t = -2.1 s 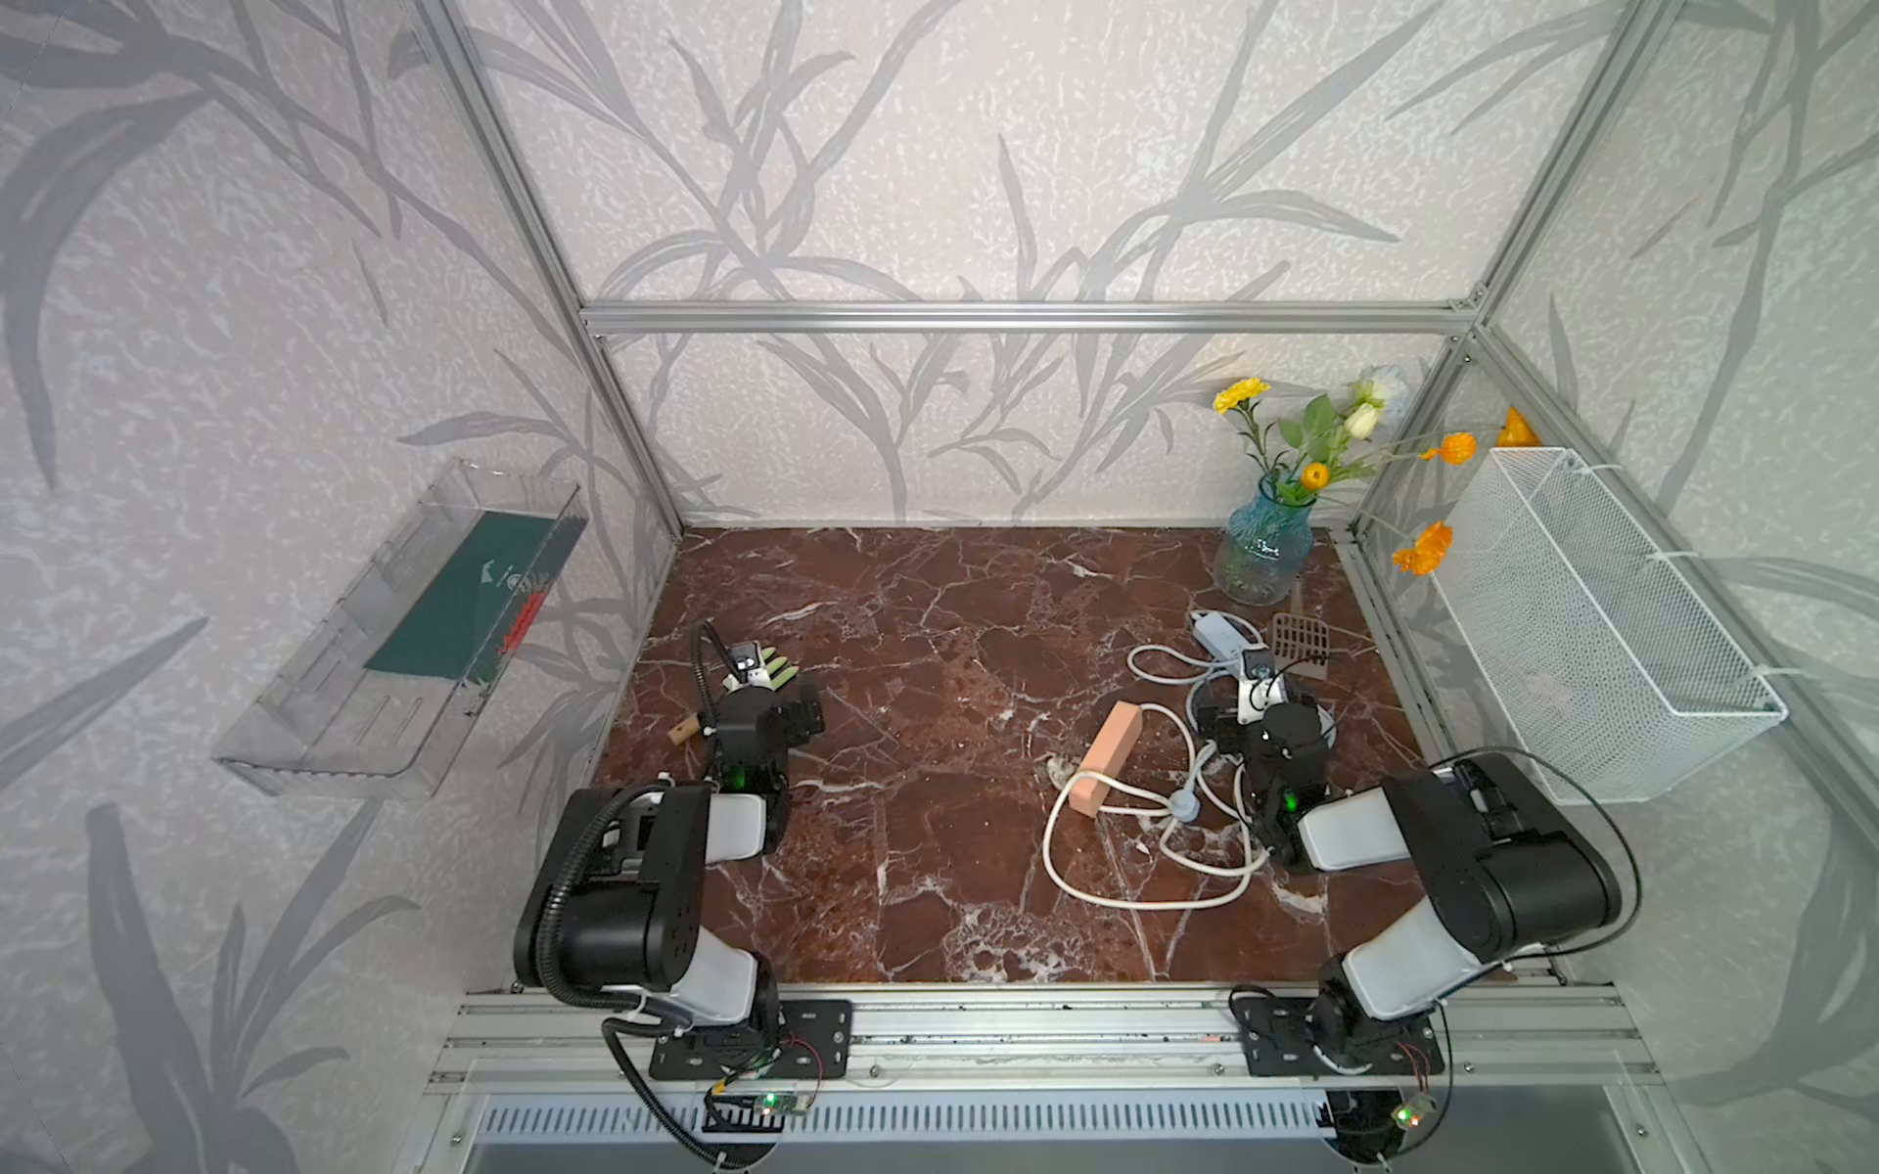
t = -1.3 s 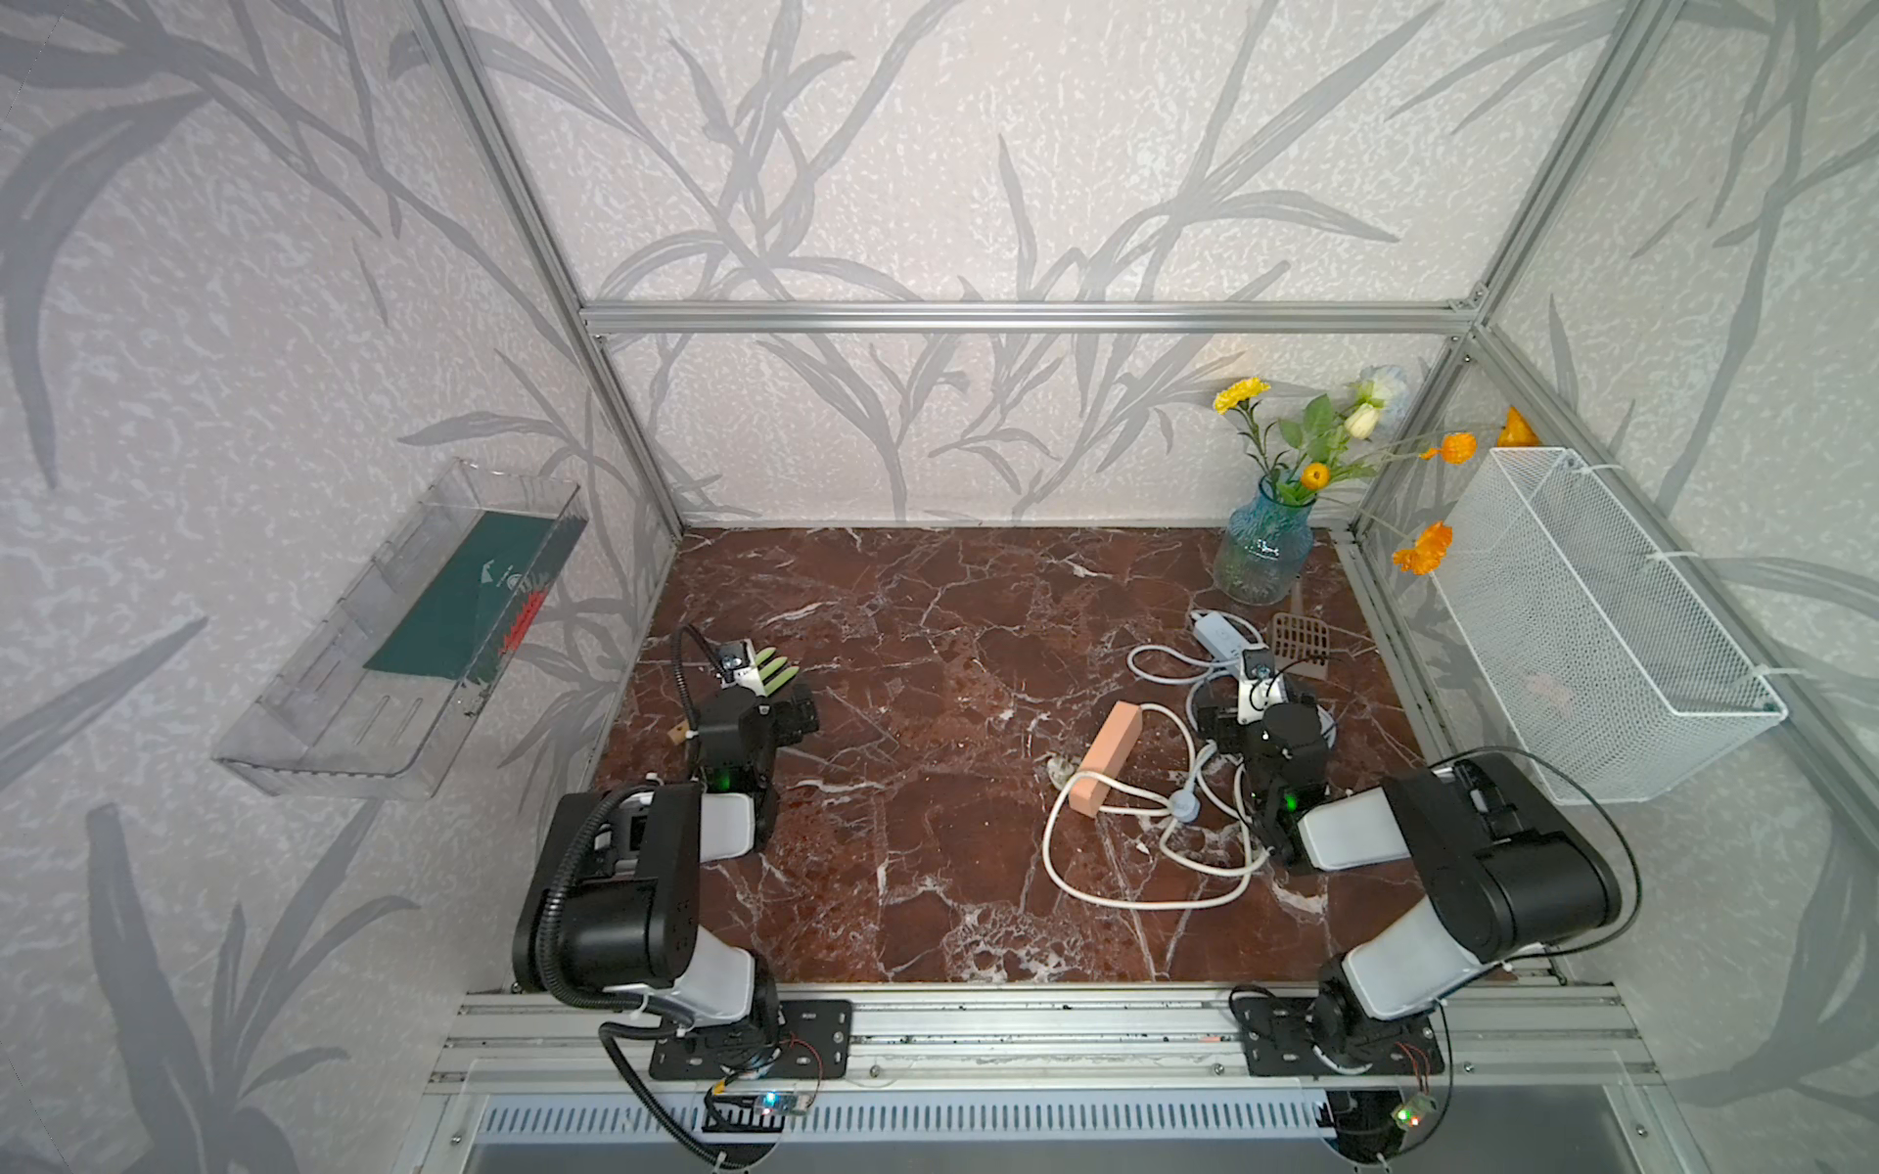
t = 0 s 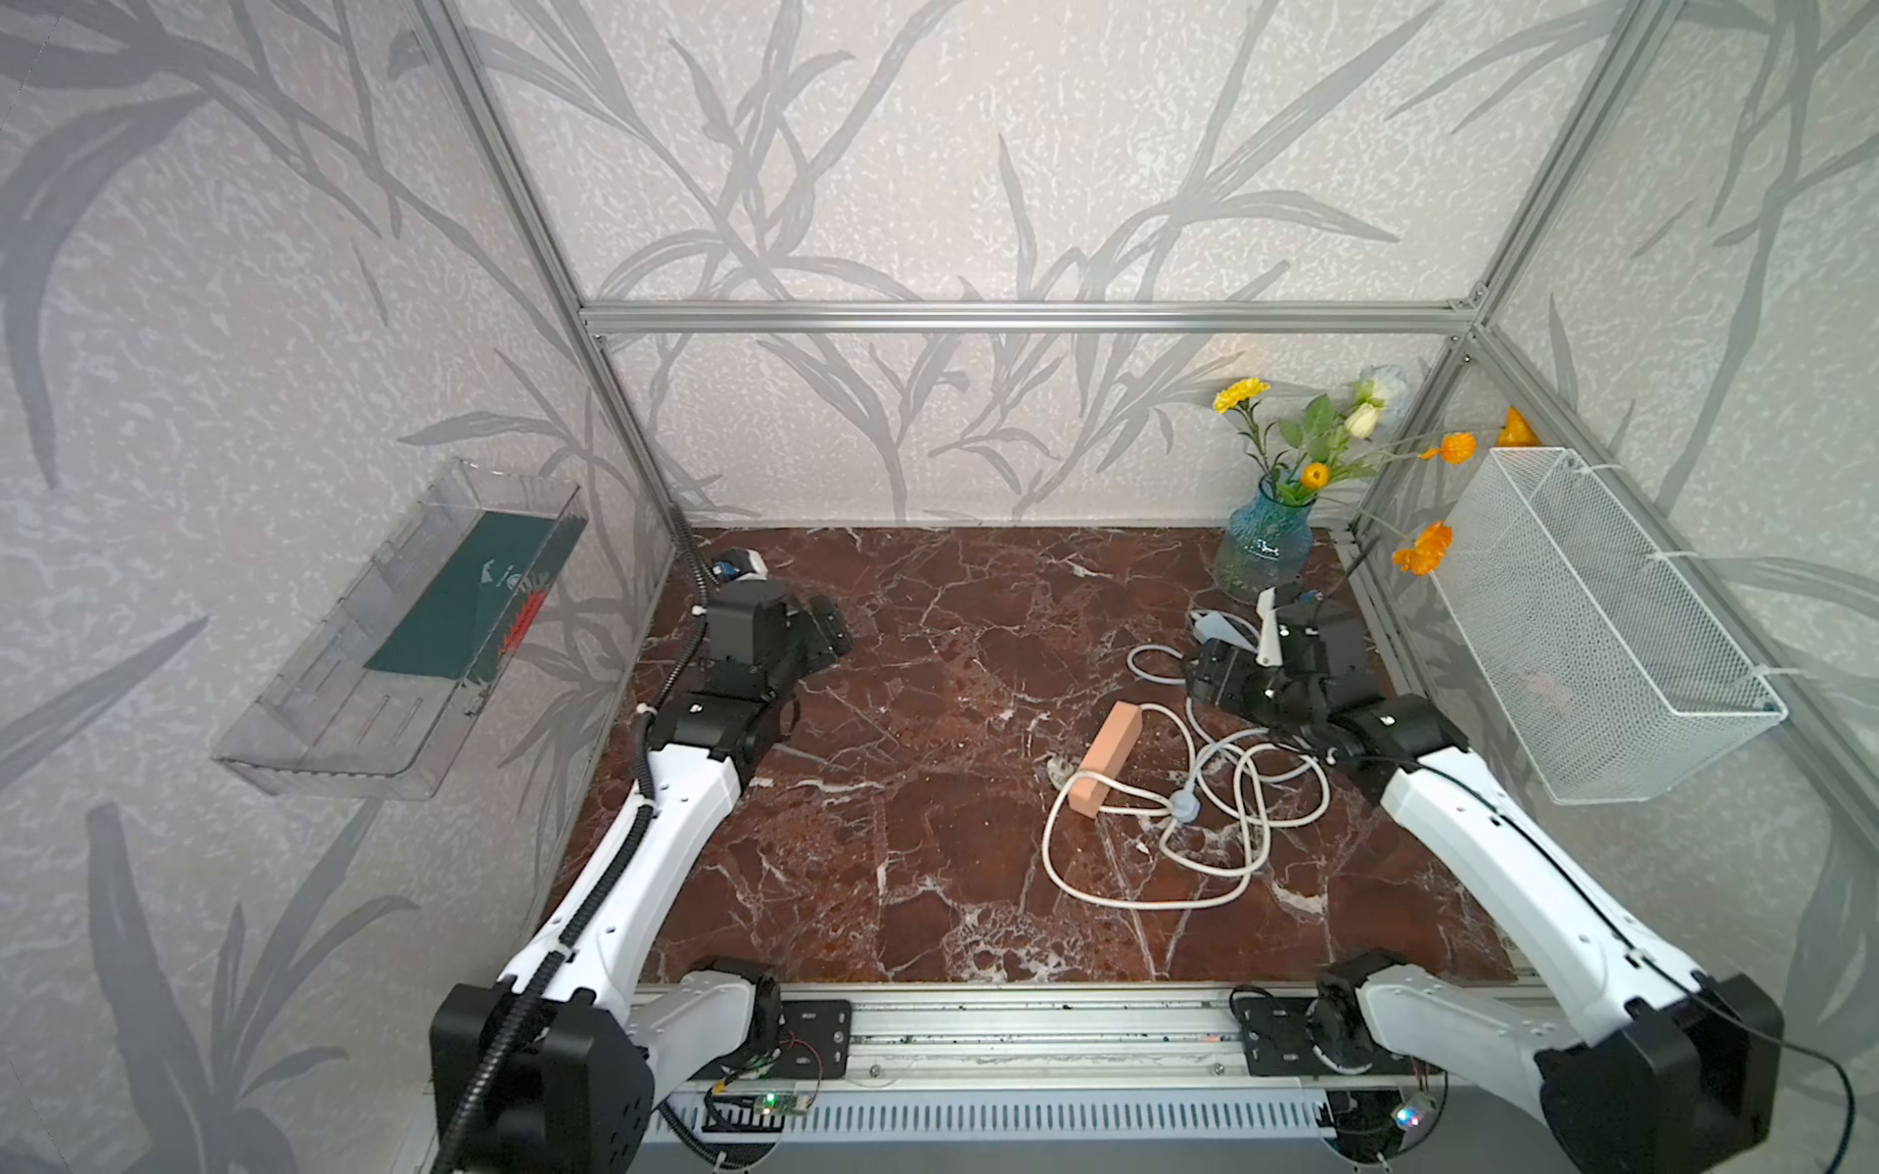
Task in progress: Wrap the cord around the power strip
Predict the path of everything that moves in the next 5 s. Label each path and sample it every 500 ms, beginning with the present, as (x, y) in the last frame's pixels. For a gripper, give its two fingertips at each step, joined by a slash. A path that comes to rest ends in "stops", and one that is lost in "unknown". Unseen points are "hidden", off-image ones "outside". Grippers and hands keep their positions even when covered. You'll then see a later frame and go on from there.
orange power strip: (1104, 757) (1104, 757) (1104, 745) (1071, 677) (1030, 596) (1034, 590) (1043, 593) (1032, 603) (1025, 592) (1030, 566) (1044, 544)
white cord with plug: (1157, 822) (1157, 822) (1152, 817) (1129, 795) (1101, 769) (1101, 771) (1103, 770) (1102, 769) (1100, 766) (1098, 760) (1098, 748)
robot's left gripper: (775, 634)/(836, 607) (856, 657)/(922, 649) (874, 664)/(933, 661) (965, 661)/(1019, 655) (993, 659)/(1020, 626) (996, 624)/(1006, 605) (1007, 623)/(1015, 614) (1002, 632)/(1028, 617) (1019, 621)/(1030, 616) (1026, 592)/(1033, 588) (1028, 564)/(1036, 564)
robot's right gripper: (1182, 664)/(1237, 685) (1100, 731)/(1160, 751) (1100, 737)/(1123, 744) (1026, 614)/(1042, 618) (1028, 569)/(1037, 580) (1033, 558)/(1038, 571) (1059, 562)/(1070, 583) (1041, 564)/(1050, 572) (1015, 561)/(1019, 568) (1093, 578)/(1112, 587) (1139, 718)/(1189, 683)

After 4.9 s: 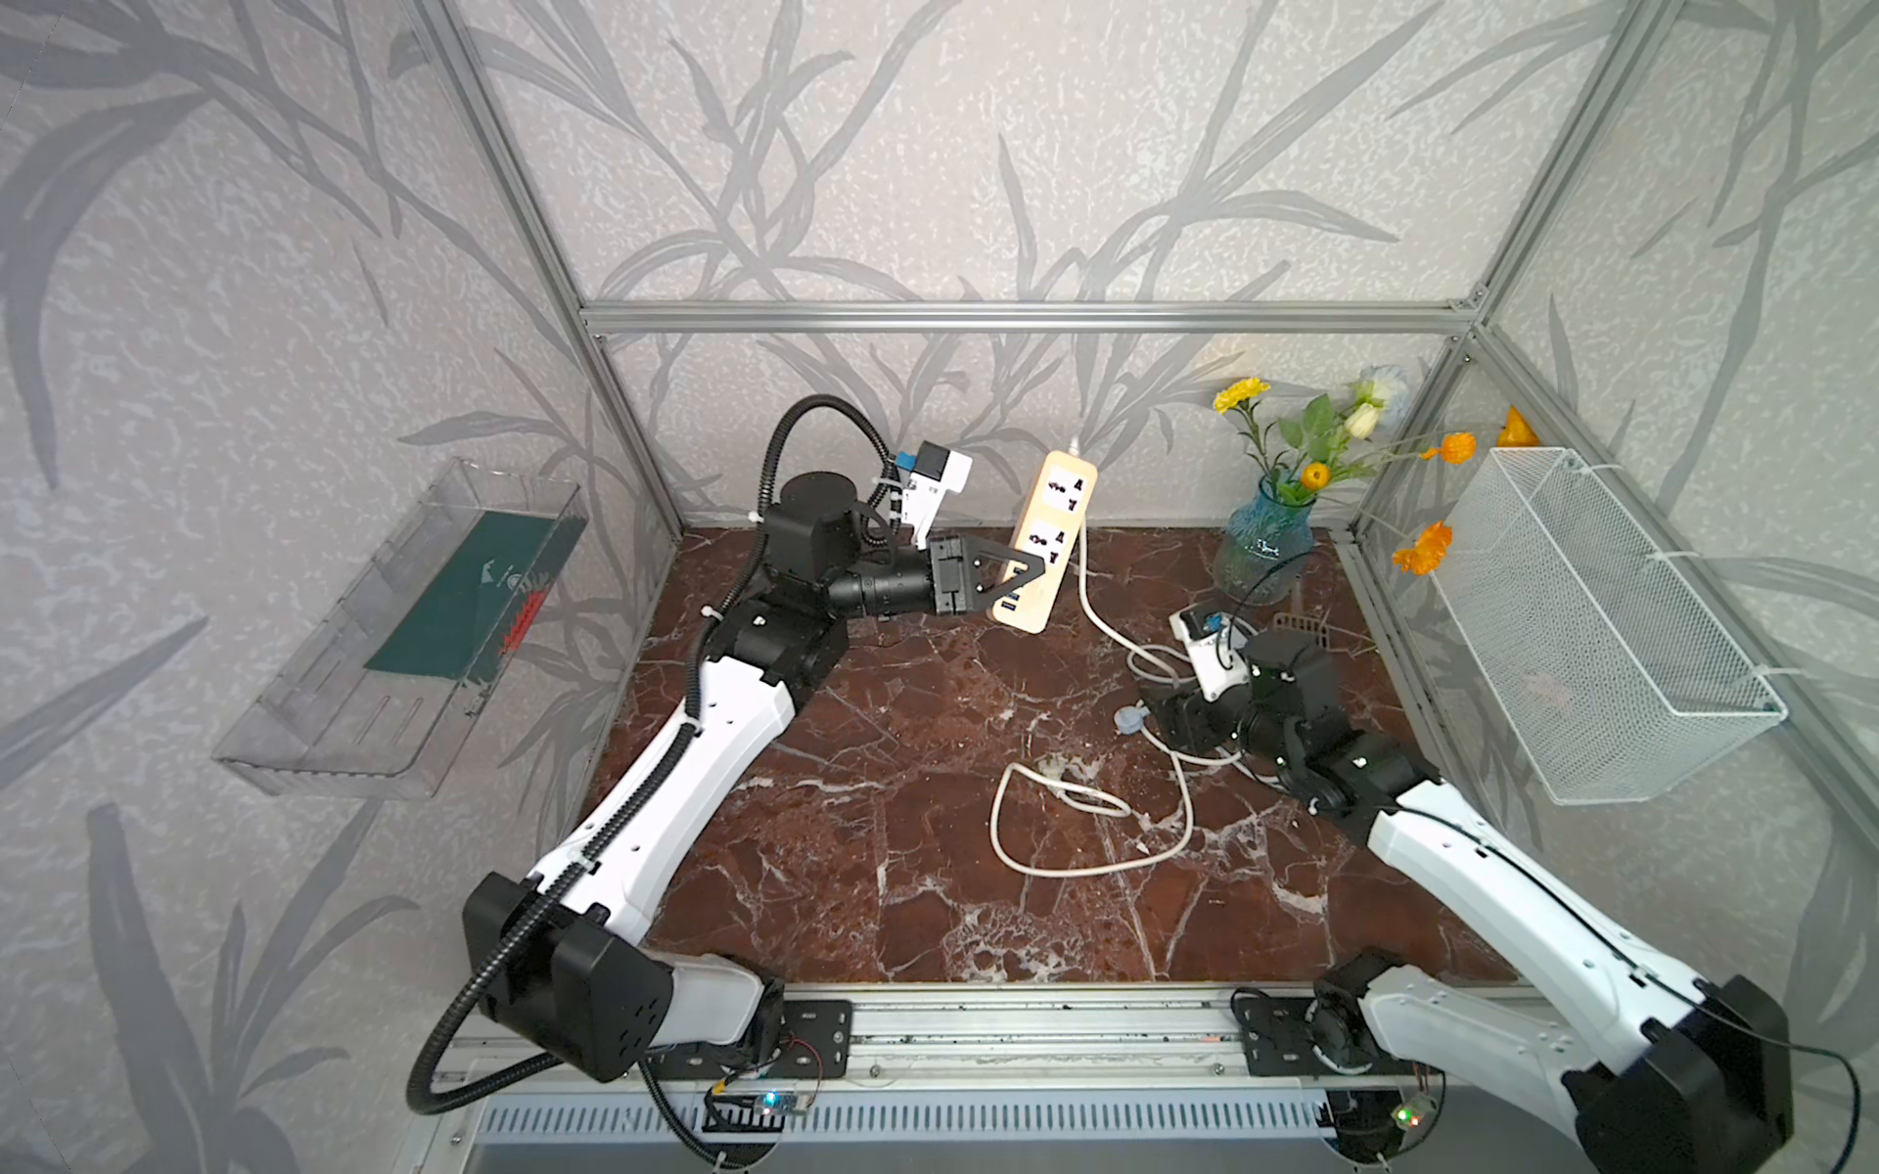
orange power strip: (1045, 543) (1039, 546) (951, 475) (923, 506) (928, 548) (992, 621) (987, 574) (981, 534) (983, 564) (1007, 666) (1042, 684)
white cord with plug: (1098, 748) (1098, 748) (1069, 669) (1045, 691) (1050, 753) (1048, 727) (1032, 735) (1019, 749) (1022, 769) (1060, 754) (1022, 687)
blue-grey power strip: (1263, 675) (1263, 675) (1224, 684) stops
robot's left gripper: (1030, 564)/(1038, 563) (1024, 568)/(1032, 568) (938, 501)/(955, 503) (896, 510)/(915, 512) (898, 579)/(917, 590) (971, 632)/(982, 650) (1010, 621)/(1019, 645) (943, 532)/(961, 546) (956, 583)/(972, 599) (988, 680)/(999, 694) (1020, 696)/(1025, 712)
robot's right gripper: (1141, 694)/(1195, 664) (1138, 673)/(1163, 655) (1102, 524)/(1108, 520) (1045, 617)/(1049, 613) (1090, 625)/(1093, 619) (1050, 532)/(1053, 525) (1043, 527)/(1046, 522) (1034, 599)/(1037, 595) (1046, 597)/(1048, 591) (1041, 585)/(1049, 548) (1052, 544)/(1077, 508)

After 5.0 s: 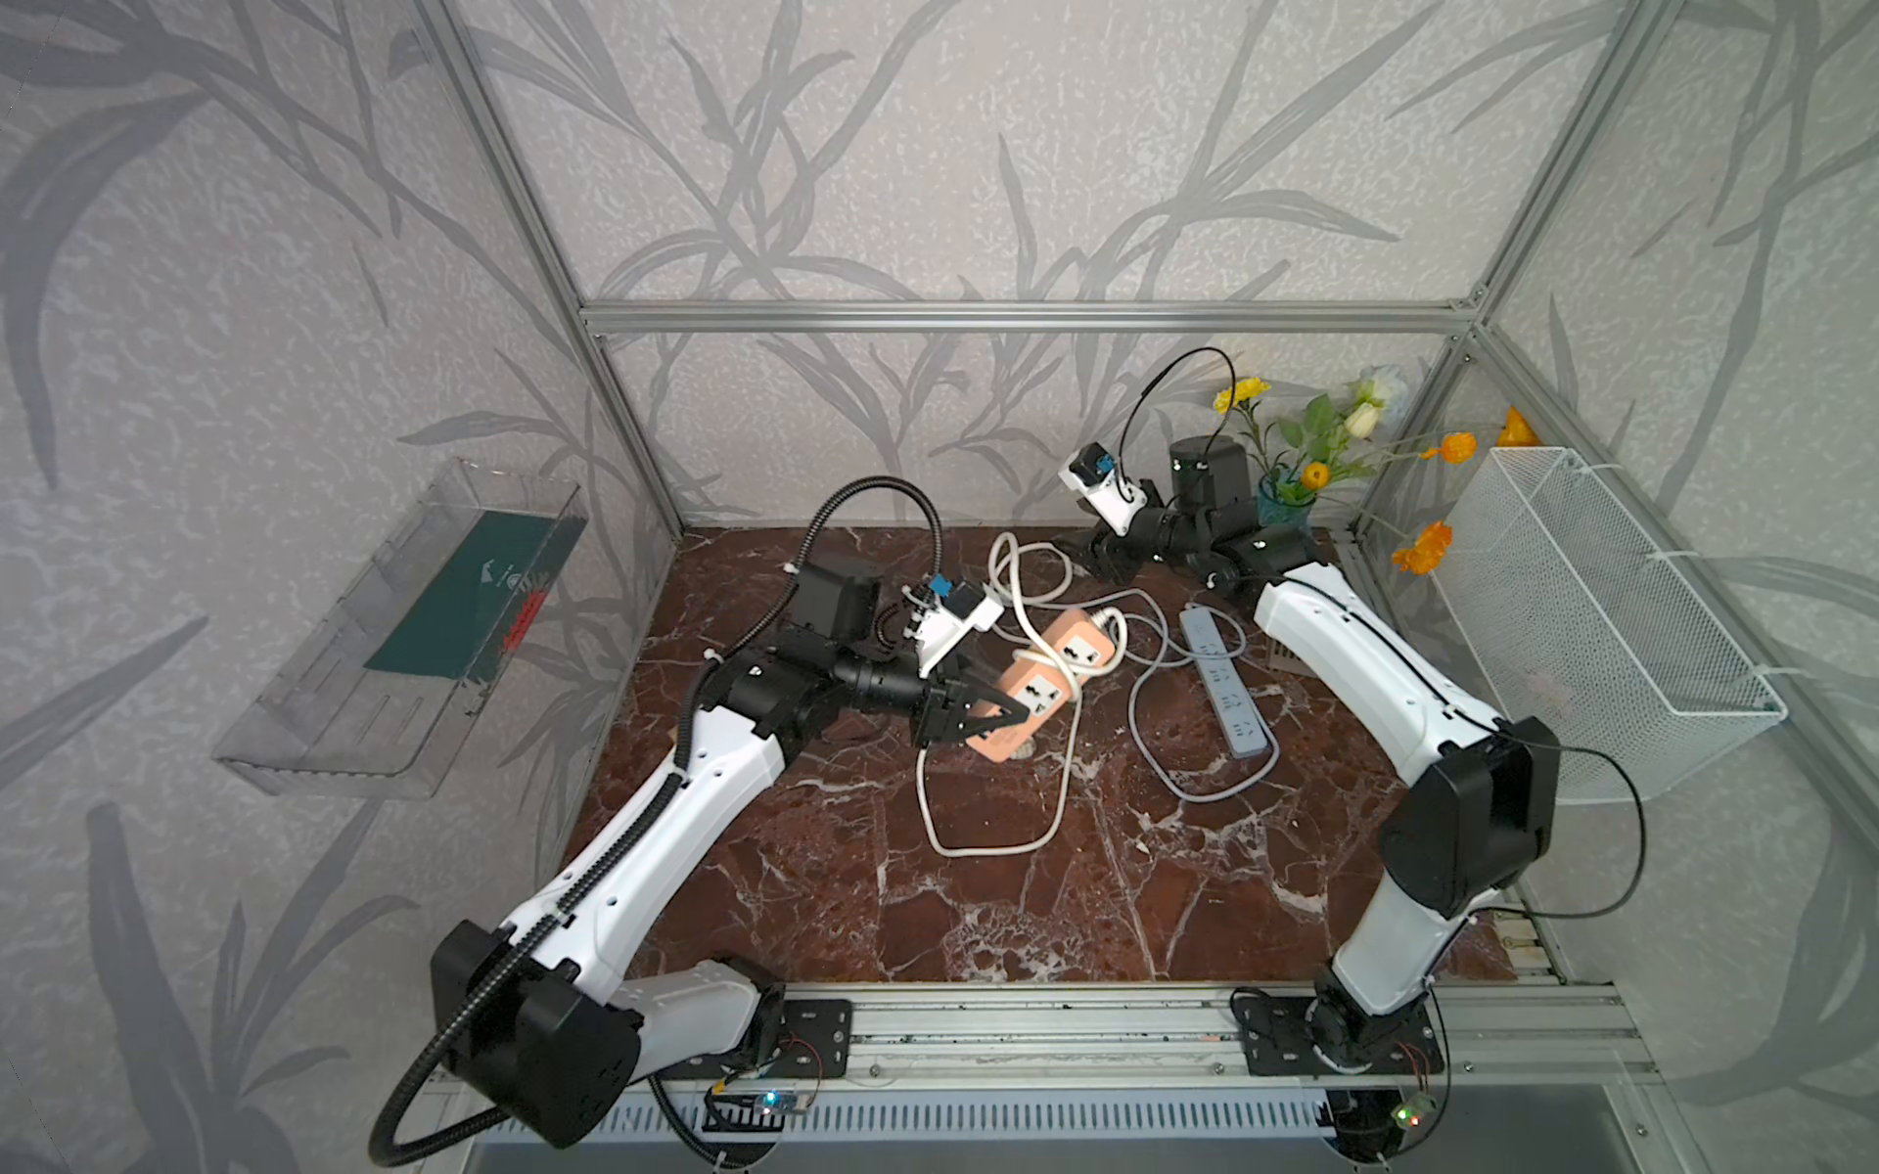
orange power strip: (1042, 684) (1030, 584) (1042, 571) (1005, 538) (924, 476) (978, 508) (1015, 531) (981, 529) (972, 588) (1037, 660) (1054, 602)
white cord with plug: (1022, 687) (1013, 699) (1018, 696) (1028, 707) (1028, 743) (1031, 746) (1033, 747) (1038, 751) (1056, 774) (1050, 733) (1046, 731)
robot's left gripper: (1020, 696)/(1025, 712) (1012, 600)/(1022, 614) (1026, 594)/(1036, 608) (975, 547)/(990, 558) (906, 509)/(925, 514) (956, 541)/(973, 550) (1000, 554)/(1015, 566) (932, 527)/(953, 537) (944, 613)/(962, 627) (1012, 680)/(1023, 701) (1033, 611)/(1045, 628)
robot's right gripper: (1052, 544)/(1077, 507) (1066, 631)/(1112, 606) (1016, 516)/(1068, 502) (1064, 585)/(1069, 585) (1089, 621)/(1093, 618) (1028, 701)/(1068, 660) (966, 598)/(1008, 576) (1018, 652)/(1021, 650) (1060, 600)/(1063, 595) (1050, 528)/(1053, 523) (1016, 562)/(1033, 547)

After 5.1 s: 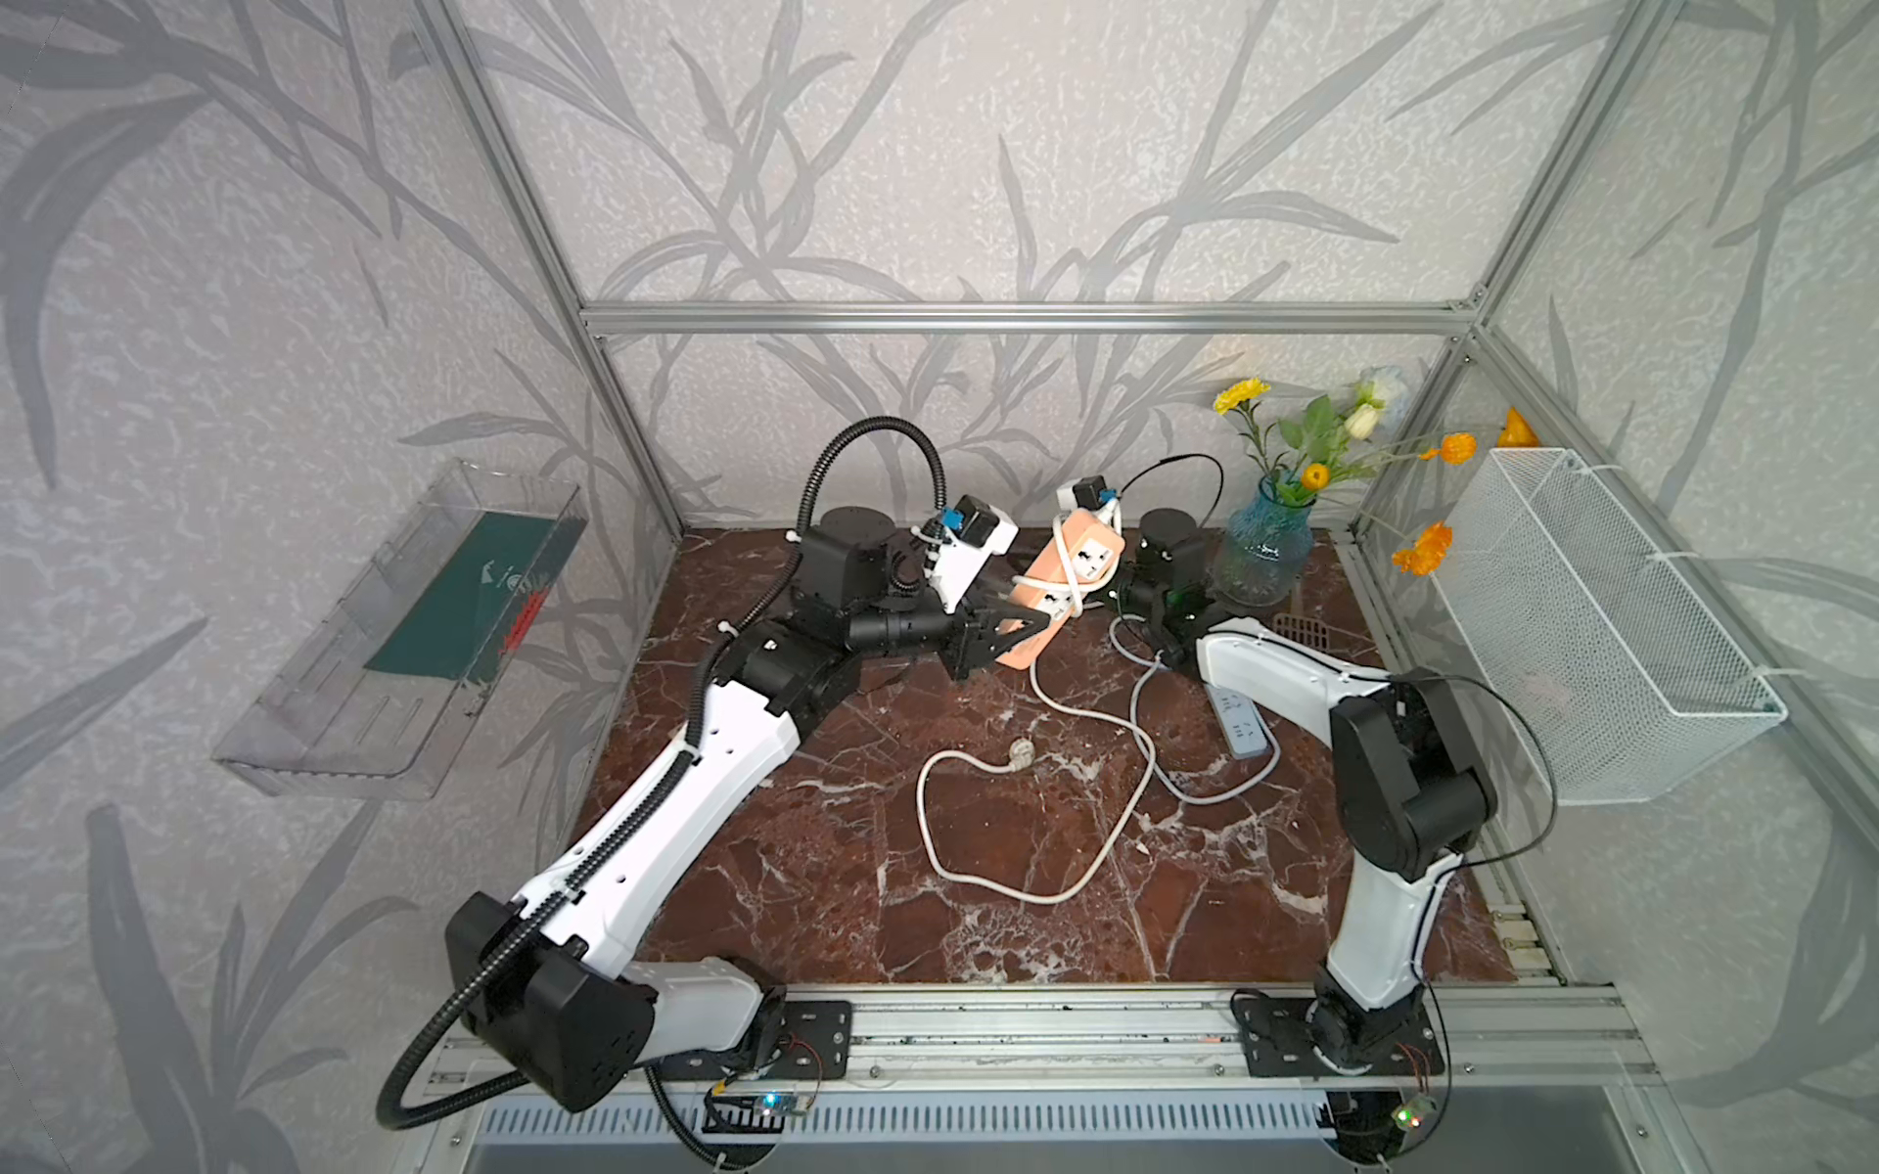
orange power strip: (1057, 590) (1014, 540) (971, 490) (917, 488) (946, 575) (1024, 618) (1034, 561) (1018, 522) (954, 513) (1002, 588) (1057, 608)
white cord with plug: (1045, 731) (1039, 720) (1034, 710) (1036, 721) (1051, 718) (1051, 686) (1033, 692) (1023, 687) (1018, 707) (1046, 706) (1066, 652)
robot's left gripper: (1035, 602)/(1048, 619) (1034, 559)/(1047, 578) (1012, 528)/(1028, 546) (859, 497)/(882, 506) (911, 601)/(928, 614) (1017, 640)/(1028, 662) (1004, 580)/(1019, 594) (1010, 545)/(1027, 561) (906, 526)/(926, 539) (963, 604)/(977, 624) (1033, 626)/(1043, 647)
robot's right gripper: (1011, 554)/(1030, 540) (1009, 576)/(1028, 570) (998, 576)/(1001, 575) (1048, 659)/(1052, 655) (1077, 523)/(1082, 518) (1043, 468)/(1047, 464) (1003, 532)/(1006, 530) (987, 564)/(998, 559) (1027, 641)/(1030, 638) (1028, 495)/(1031, 491) (1015, 491)/(1025, 472)

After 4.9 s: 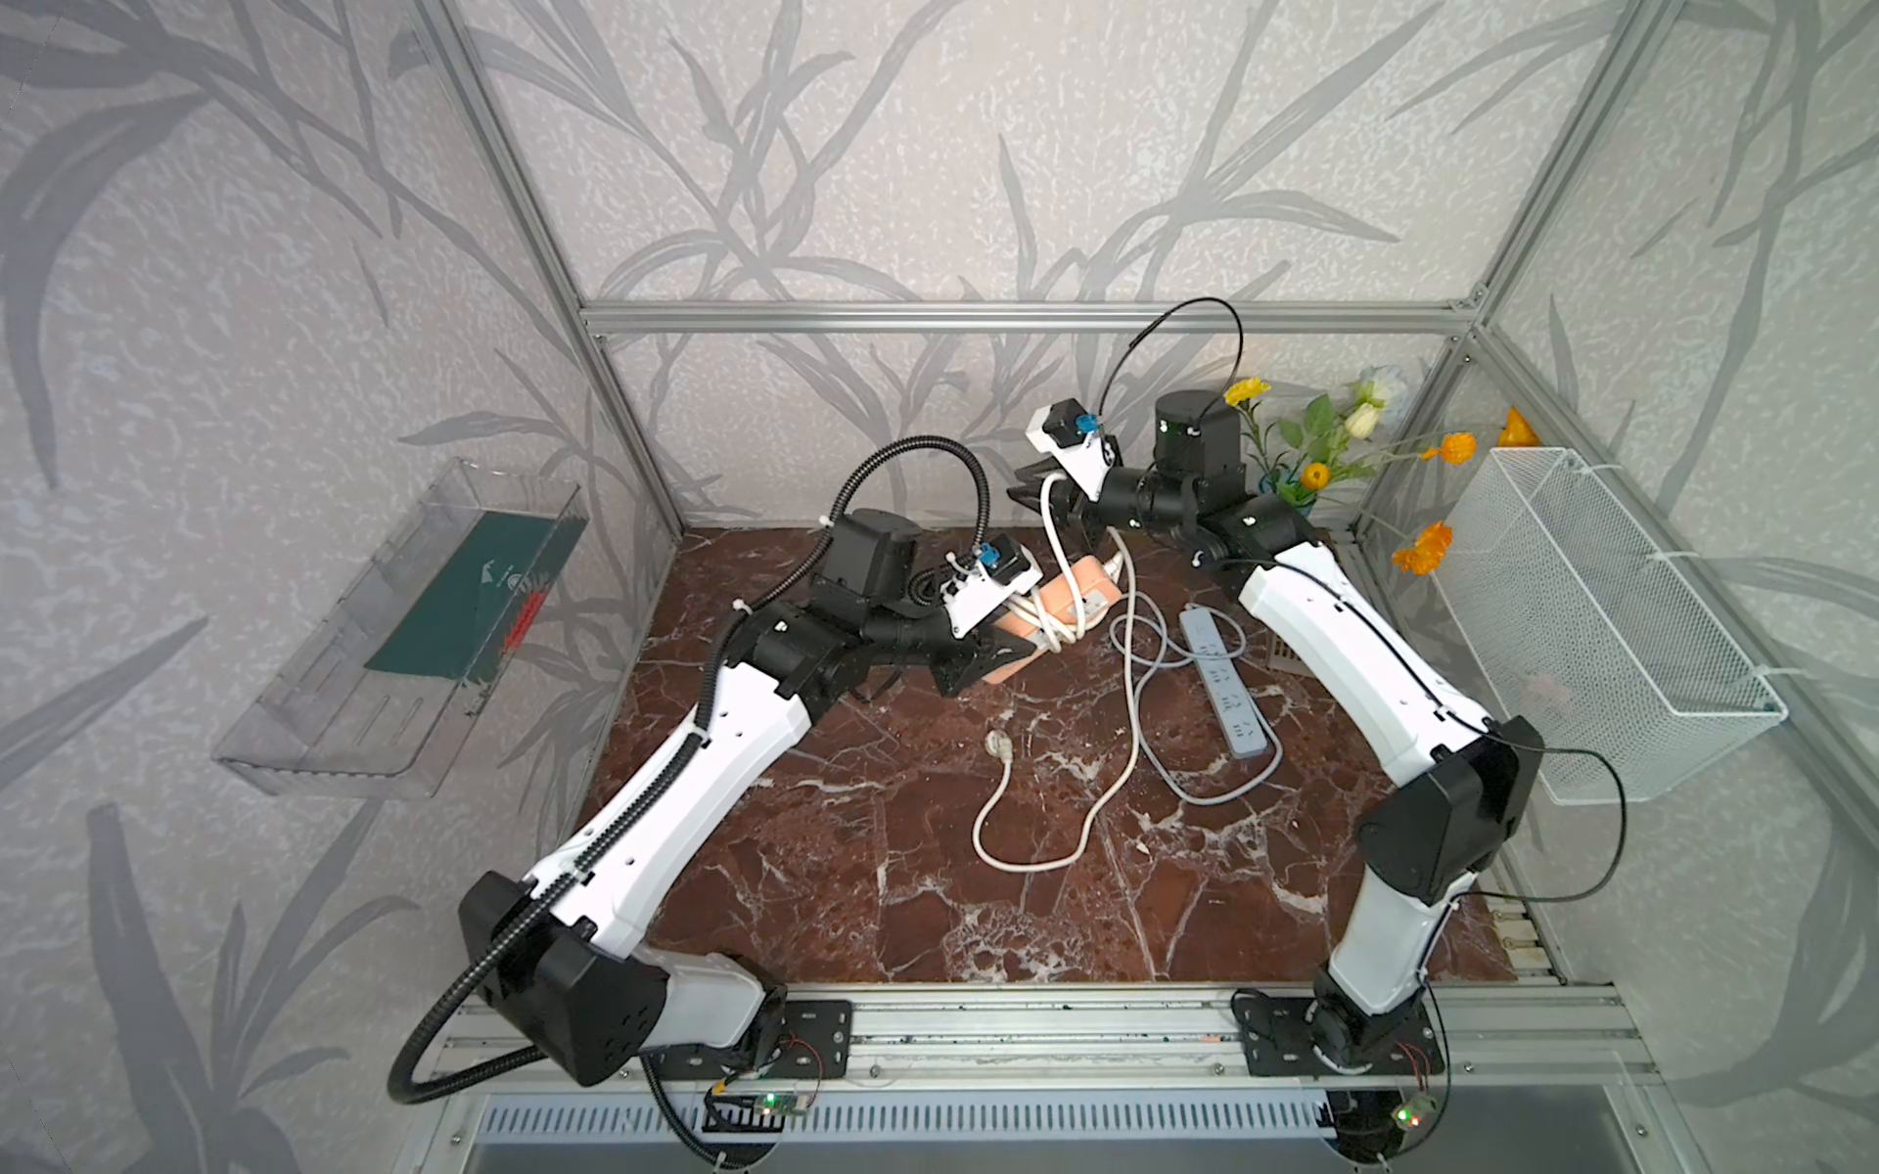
orange power strip: (1051, 616) (1072, 575) (1062, 538) (1057, 538) (1036, 518) (941, 489) (924, 554) (1016, 637) (1012, 600) (992, 589) (973, 578)
white cord with plug: (1063, 663) (1067, 615) (1028, 594) (1027, 585) (1016, 569) (983, 554) (994, 596) (1036, 595) (1031, 594) (1017, 598) (1003, 601)
robot's left gripper: (1024, 629)/(1034, 651) (1040, 576)/(1050, 600) (1032, 550)/(1044, 573) (1026, 553)/(1038, 575) (1025, 541)/(1039, 562) (894, 489)/(915, 503) (897, 595)/(915, 609) (1001, 646)/(1013, 667) (996, 607)/(1011, 624) (1023, 569)/(1038, 590) (926, 534)/(946, 548)
robot's right gripper: (1011, 490)/(1019, 474) (1014, 530)/(1030, 511) (954, 607)/(982, 581) (864, 678)/(899, 636) (857, 614)/(862, 610) (1033, 613)/(1038, 611) (1043, 552)/(1048, 547) (1013, 480)/(1016, 476) (963, 525)/(966, 521) (937, 549)/(950, 543) (1001, 631)/(1004, 629)

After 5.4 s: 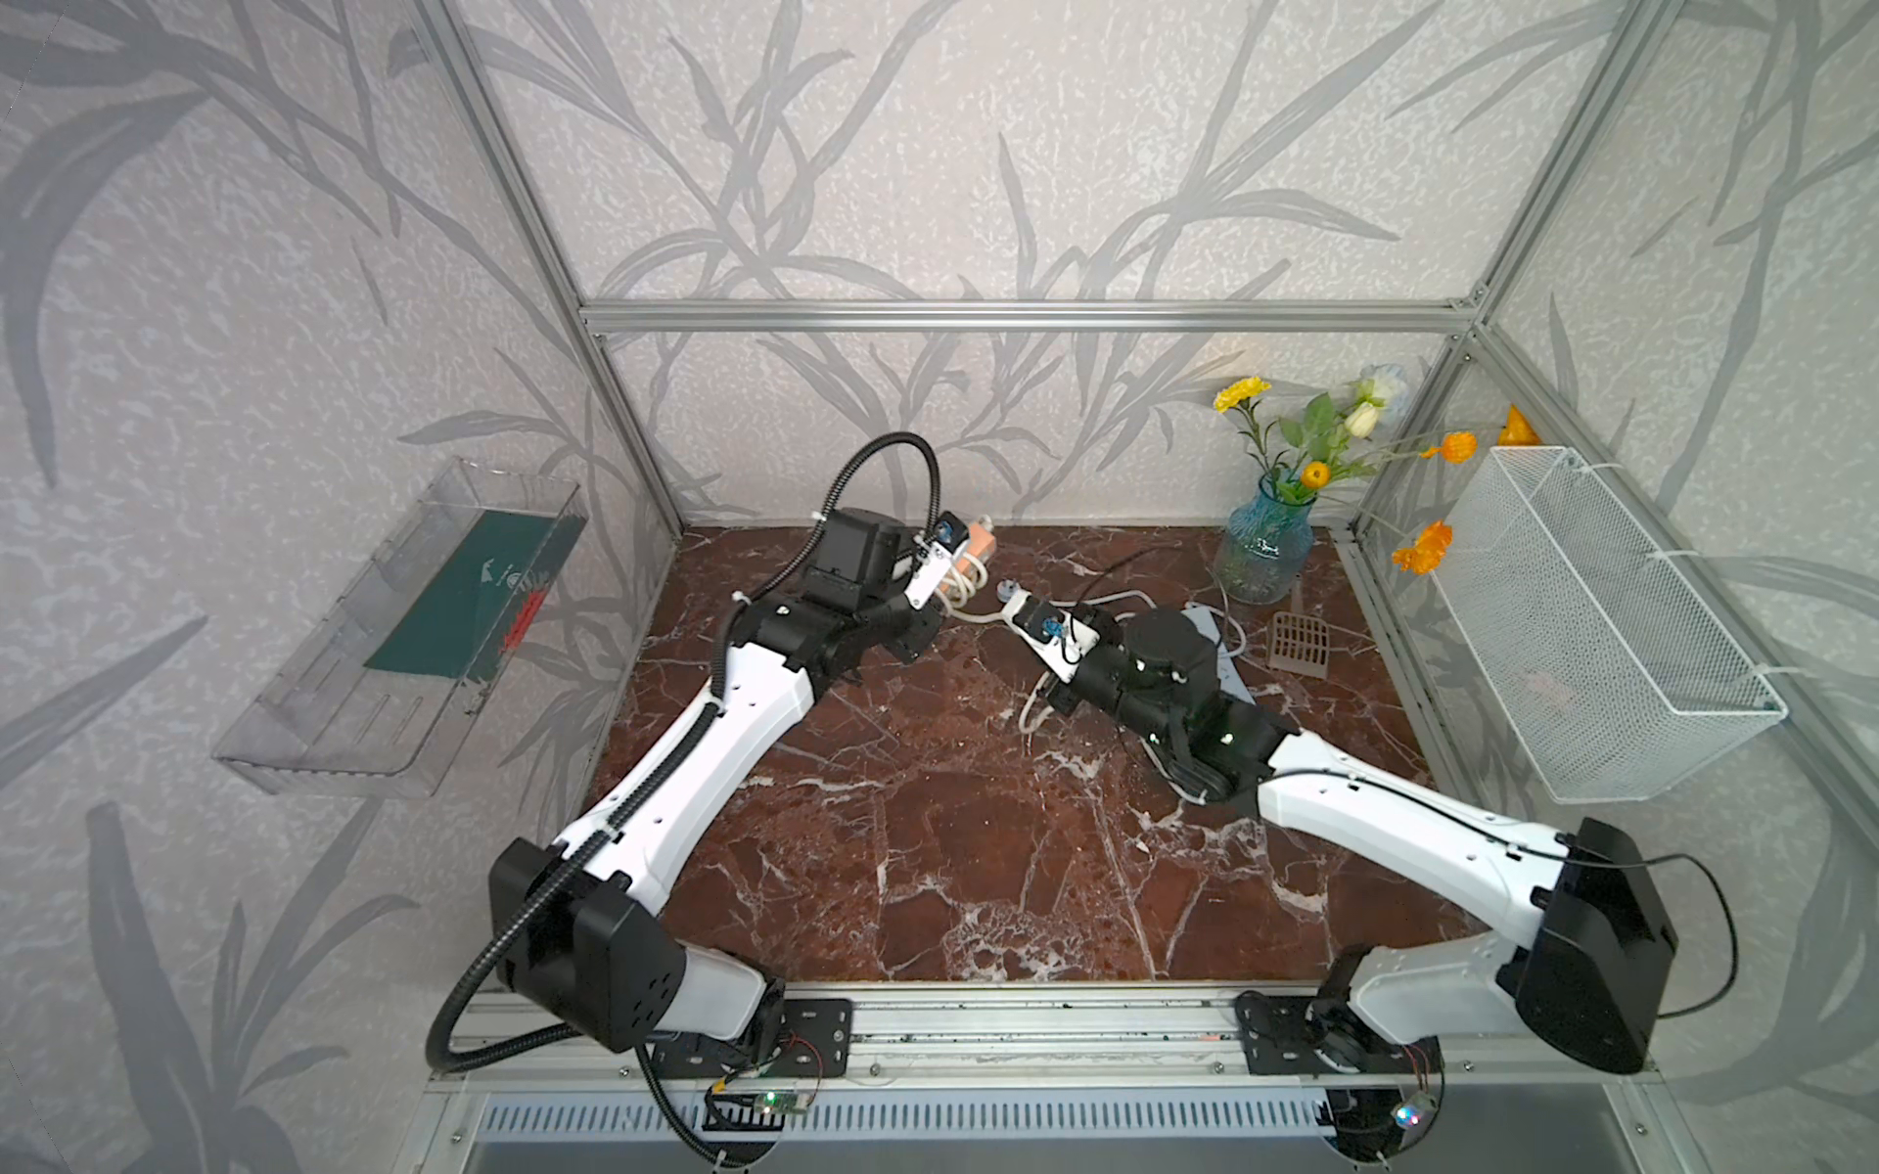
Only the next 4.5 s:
orange power strip: (957, 569) (1008, 643) (1035, 657) (1051, 626) (1051, 599) (1047, 573) (1042, 566) (1042, 563) (1029, 555) (963, 522)
white cord with plug: (992, 605) (1034, 621) (1040, 629) (1045, 613) (1053, 616) (1037, 577) (1028, 572) (1028, 568) (1020, 561) (972, 564)
robot's left gripper: (916, 592)/(933, 607) (993, 678)/(1004, 699) (1002, 668)/(1014, 690) (1019, 634)/(1030, 659) (1011, 601)/(1024, 625) (1014, 586)/(1028, 609) (1011, 578)/(1026, 600) (1009, 575)/(1025, 597) (1007, 572)/(1023, 593) (928, 556)/(947, 571)
robot's right gripper: (1013, 620)/(1016, 616) (987, 527)/(994, 508) (983, 556)/(994, 538) (958, 563)/(976, 549) (1035, 625)/(1069, 612) (1046, 636)/(1086, 613) (967, 637)/(1004, 610) (1005, 664)/(1046, 636) (975, 603)/(987, 597) (1010, 703)/(1013, 698)

